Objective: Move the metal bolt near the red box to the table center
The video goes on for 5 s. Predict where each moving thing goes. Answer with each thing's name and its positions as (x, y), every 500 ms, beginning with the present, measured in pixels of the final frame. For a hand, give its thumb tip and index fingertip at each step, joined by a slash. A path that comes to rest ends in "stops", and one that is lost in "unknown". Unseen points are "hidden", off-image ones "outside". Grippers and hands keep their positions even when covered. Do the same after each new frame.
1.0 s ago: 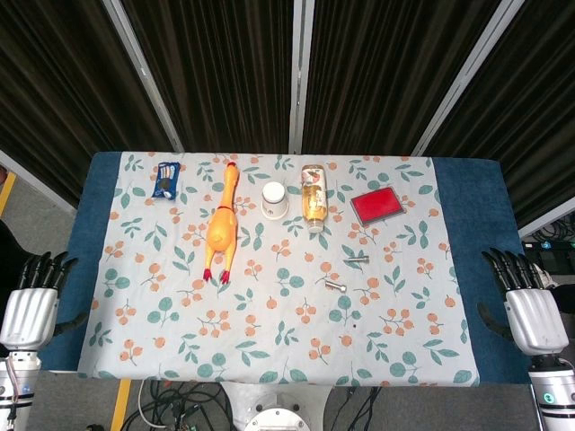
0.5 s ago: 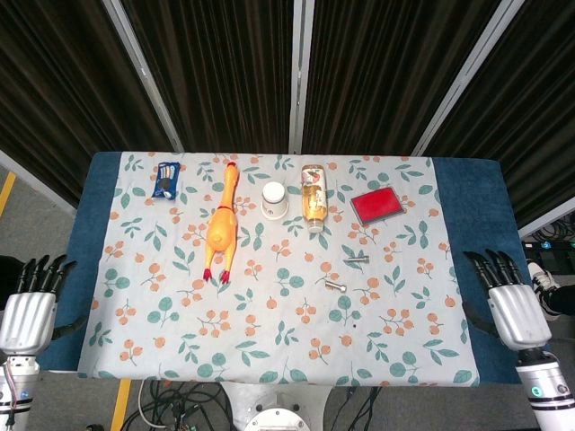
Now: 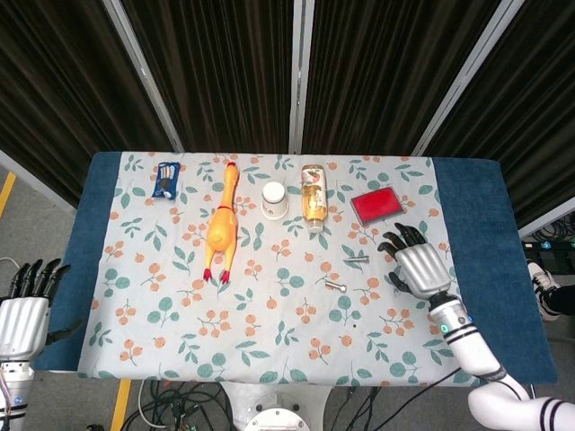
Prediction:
right robot hand: (390, 274)/(378, 249) (352, 261)/(343, 241) (349, 262)/(342, 243) (351, 261)/(343, 243) (356, 257)/(350, 245) (361, 253)/(358, 246) (358, 251)/(355, 246) (359, 249)/(353, 238) (353, 263)/(343, 249) (334, 283)/(323, 269) (330, 282)/(320, 268)

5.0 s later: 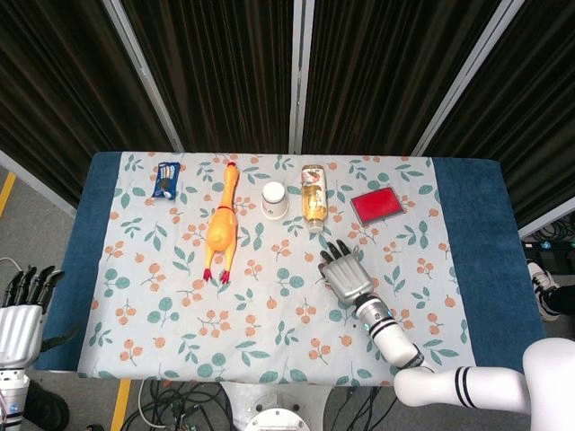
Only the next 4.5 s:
silver metal bolt: (336, 286) hidden hidden hidden (320, 296) (311, 303) (309, 296) stops
right robot hand: (330, 282)/(320, 268) (331, 288)/(323, 276) (331, 293)/(325, 282) (329, 295)/(322, 283) (320, 300)/(315, 295) (314, 305)/(307, 300) (312, 299)/(307, 293) (313, 297)/(304, 287) (327, 290)/(313, 273) (347, 280)/(331, 260)

